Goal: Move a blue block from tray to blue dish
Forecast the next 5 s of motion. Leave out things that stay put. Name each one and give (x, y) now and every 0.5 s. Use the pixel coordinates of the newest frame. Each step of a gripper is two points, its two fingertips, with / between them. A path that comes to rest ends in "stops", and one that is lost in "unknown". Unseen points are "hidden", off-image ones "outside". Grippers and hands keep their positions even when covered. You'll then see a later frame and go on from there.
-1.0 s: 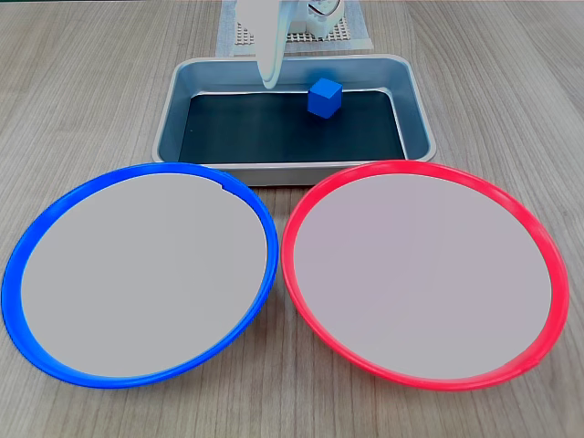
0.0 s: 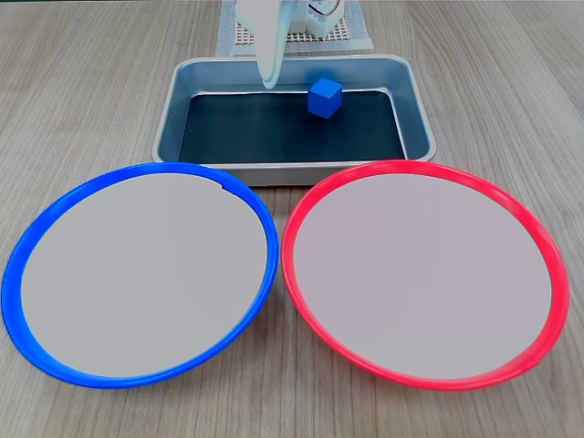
blue block: (325, 98) (325, 98) (325, 98) (325, 98) (324, 100) (324, 102) (441, 40) hidden hidden (168, 239) (159, 293)
white robot gripper: (267, 84)/(271, 88) (262, 82)/(266, 87) outside (300, 50)/(314, 39) (305, 81)/(322, 66) (309, 111)/(329, 93) (414, 50)/(466, 35) outside outside (174, 226)/(180, 204) (170, 225)/(182, 188)

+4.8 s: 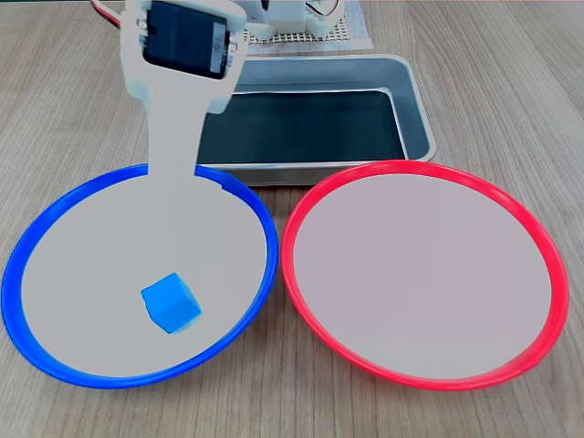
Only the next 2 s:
blue block: (171, 303) (141, 278) stops
white robot gripper: (170, 225)/(182, 188) outside (301, 45)/(304, 49) (288, 67)/(292, 71) (278, 85)/(282, 89)

